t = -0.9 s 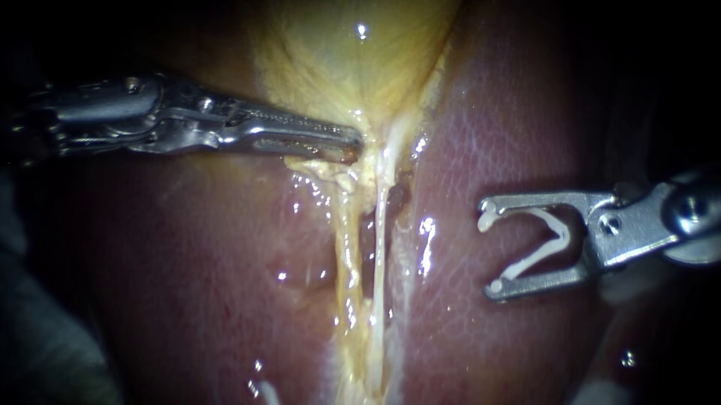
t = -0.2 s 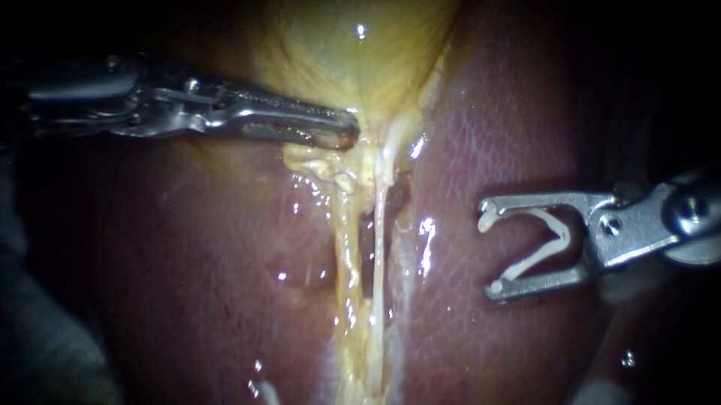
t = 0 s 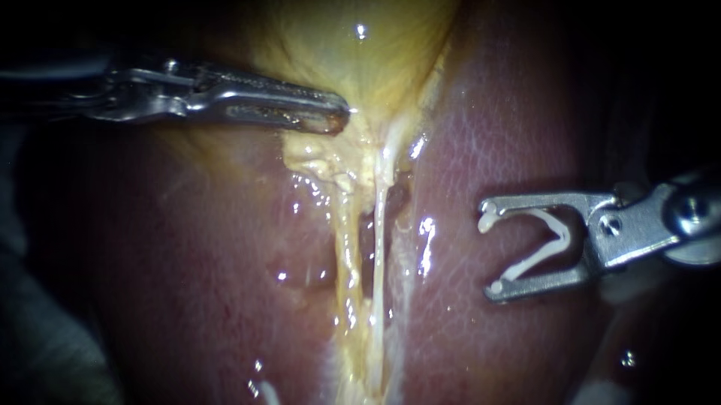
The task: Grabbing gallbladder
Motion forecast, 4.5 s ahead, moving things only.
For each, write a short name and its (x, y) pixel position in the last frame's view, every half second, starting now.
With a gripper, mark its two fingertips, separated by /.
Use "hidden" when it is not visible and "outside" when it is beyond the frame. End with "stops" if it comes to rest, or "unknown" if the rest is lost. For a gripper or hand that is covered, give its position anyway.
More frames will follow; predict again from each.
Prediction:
left gripper: (347, 107)/(342, 127) (325, 98)/(321, 130) (309, 95)/(305, 161) (319, 119)/(313, 215) (337, 138)/(331, 214) (344, 143)/(340, 198) (343, 162)/(339, 184) (338, 160)/(332, 175) (321, 147)/(314, 164) (299, 123)/(293, 142)

